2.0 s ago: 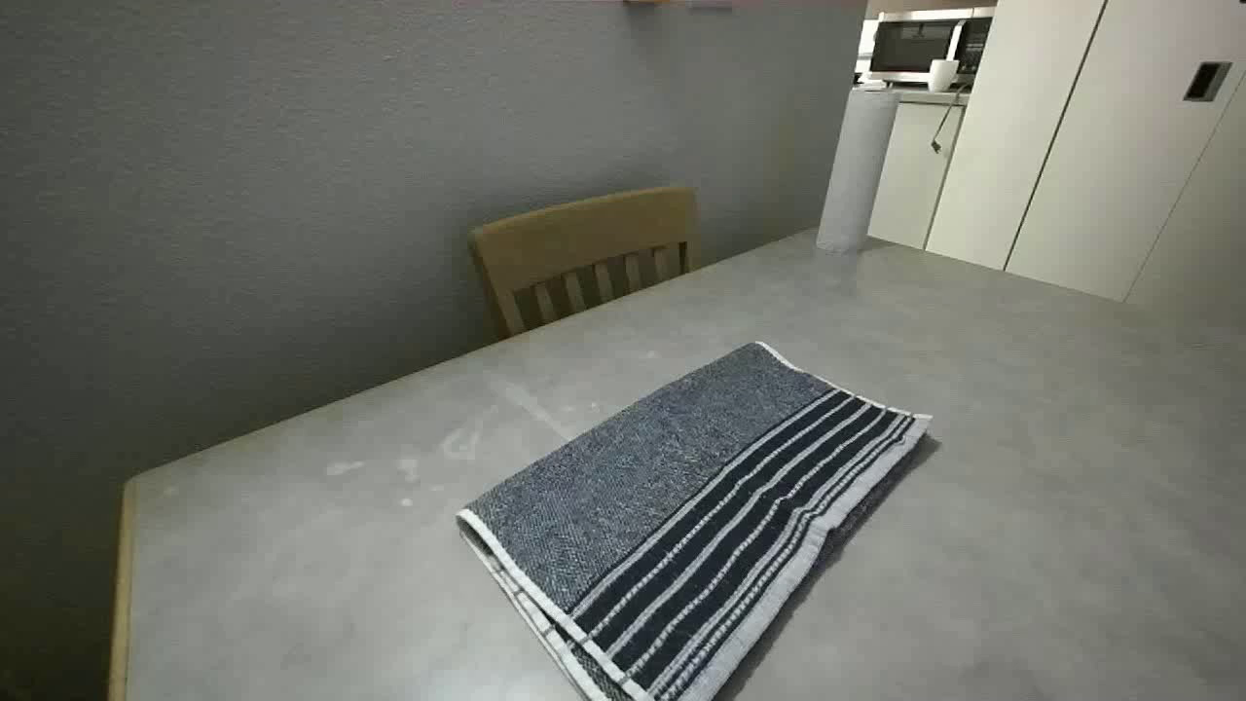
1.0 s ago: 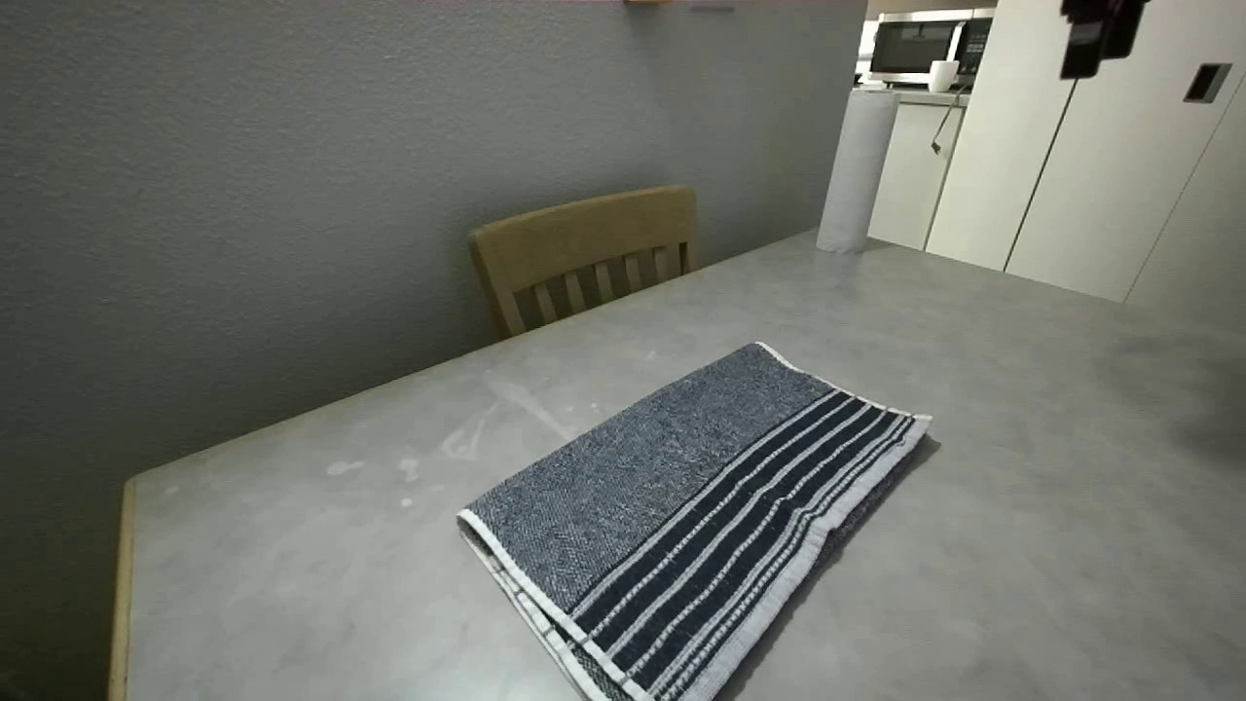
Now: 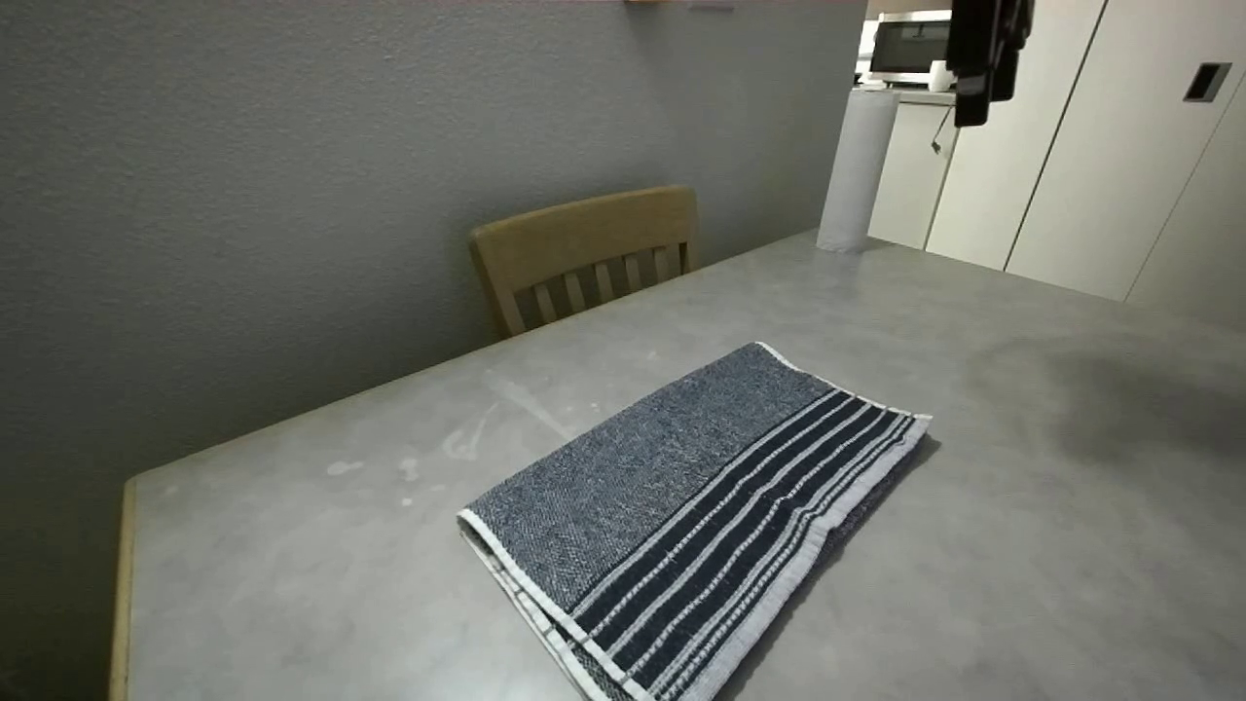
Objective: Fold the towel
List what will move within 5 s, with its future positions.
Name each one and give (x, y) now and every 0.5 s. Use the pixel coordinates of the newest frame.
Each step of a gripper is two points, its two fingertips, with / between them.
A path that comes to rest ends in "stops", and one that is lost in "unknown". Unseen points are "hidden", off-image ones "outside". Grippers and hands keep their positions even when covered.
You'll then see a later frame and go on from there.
gripper: (991, 99)/(969, 122) (905, 143)/(885, 170) (894, 150)/(874, 177) (773, 204)/(743, 238) (745, 215)/(711, 252) (722, 254)/(675, 301) (675, 306)/(610, 363) (668, 335)/(593, 394) (613, 426)/(527, 494) (606, 441)/(521, 514) (594, 477)/(512, 554)

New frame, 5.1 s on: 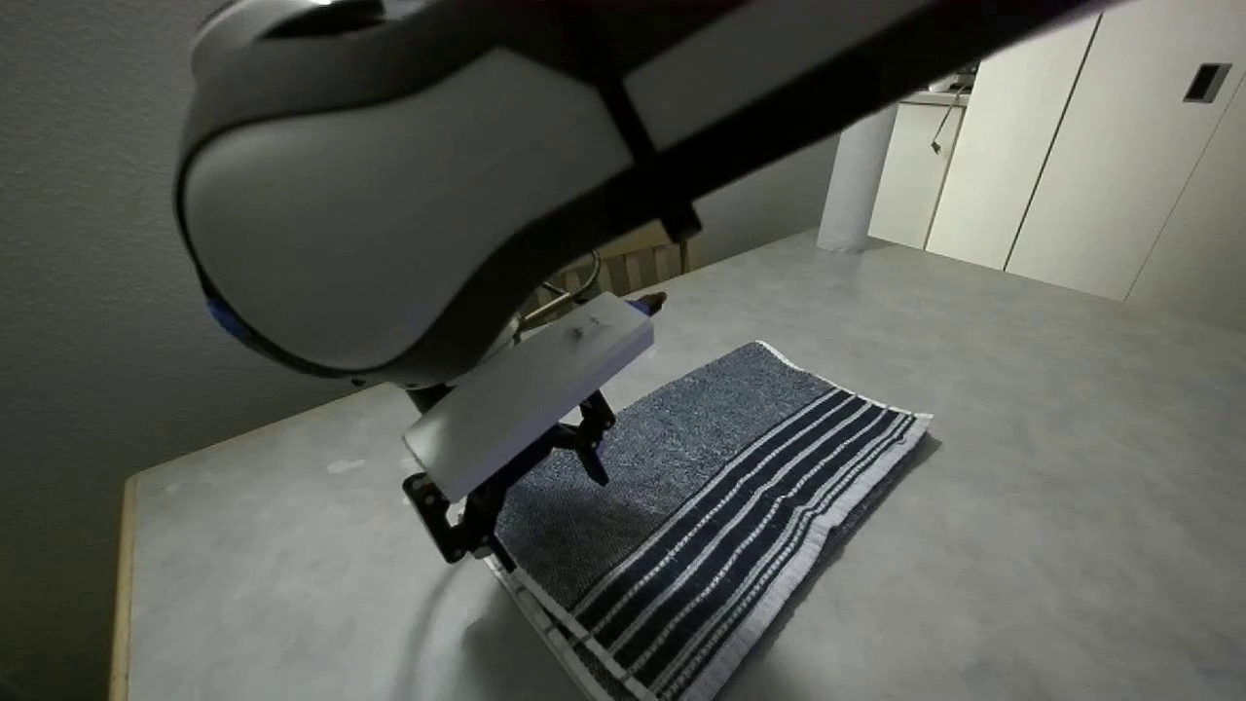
gripper: (593, 482)/(511, 559) (576, 504)/(490, 586) (601, 539)/(515, 633) (626, 543)/(548, 644) (655, 524)/(586, 627) (642, 521)/(570, 621) (604, 495)/(522, 582) (576, 517)/(486, 586) (578, 522)/(489, 586) (600, 522)/(514, 588) (584, 544)/(542, 578)

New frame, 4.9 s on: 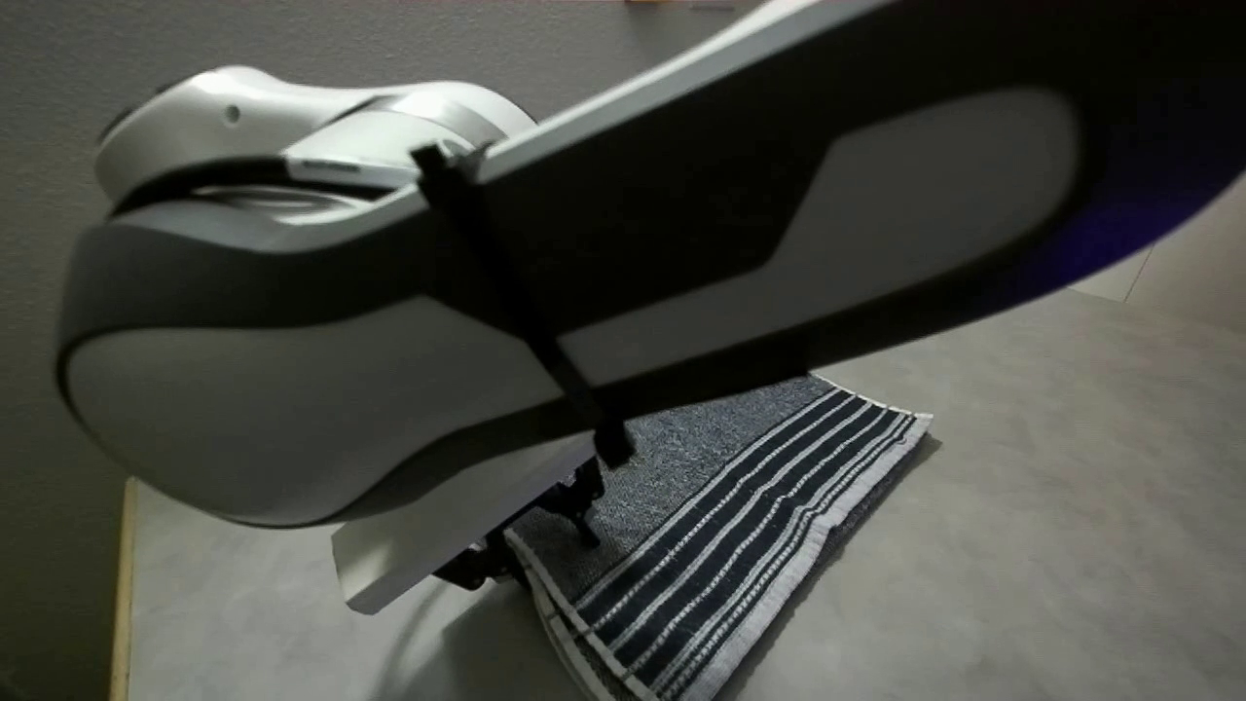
blue-gray striped towel: (691, 512) (690, 503) (665, 478) (630, 457) (611, 456) (603, 454) (640, 446) (677, 437) (728, 431) (770, 417) (802, 376)
gripper: (589, 538)/(534, 581) (565, 547)/(558, 554) (524, 458)/(519, 464) (487, 404)/(484, 409) (456, 409)/(456, 414) (465, 396)/(465, 401) (526, 401)/(525, 406) (639, 369)/(639, 373) (750, 347)/(752, 352) (779, 329)/(780, 333) (798, 273)/(799, 277)

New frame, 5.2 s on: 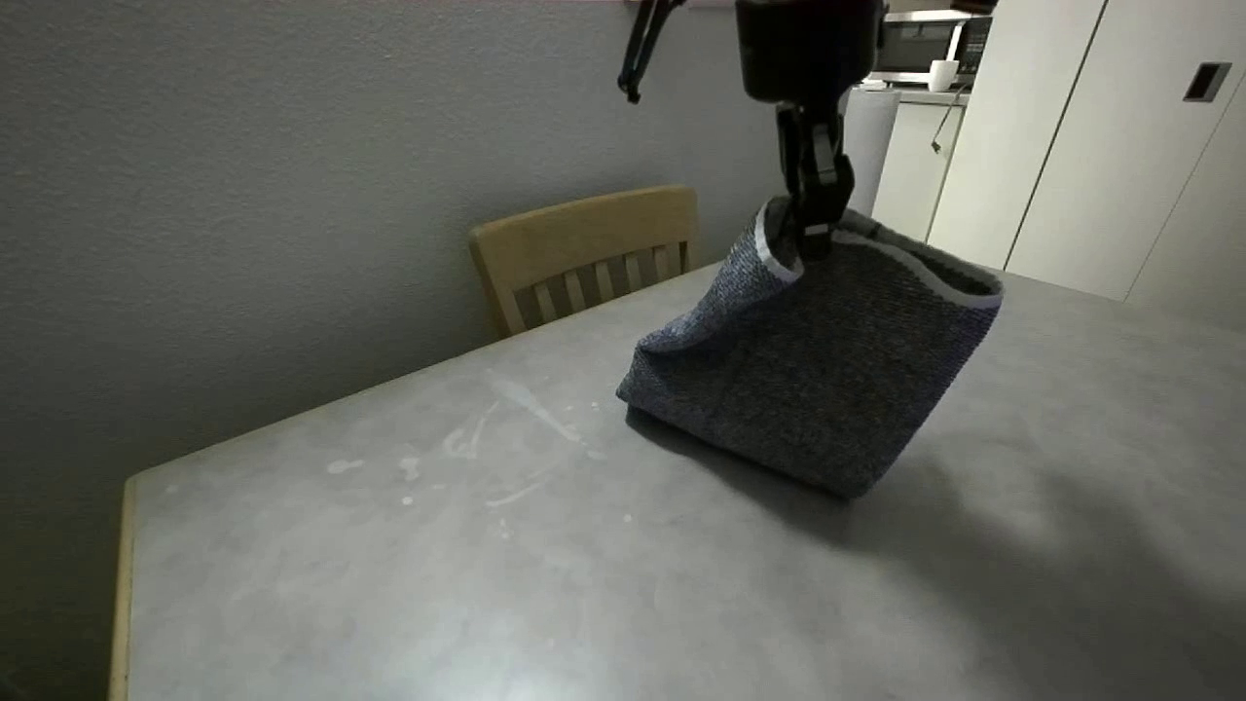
blue-gray striped towel: (818, 356) (815, 367) (812, 378) (798, 390) (783, 402) (778, 405) (774, 409) stops
gripper: (806, 247)/(808, 251) (814, 244)/(817, 248) (818, 272)/(820, 275) (802, 321)/(805, 325) (778, 367)/(781, 370) (776, 361)/(778, 365) (777, 367)/(779, 370) (751, 314)/(750, 339) (742, 209)/(719, 271) (745, 209)/(720, 272) (773, 202)/(744, 269)

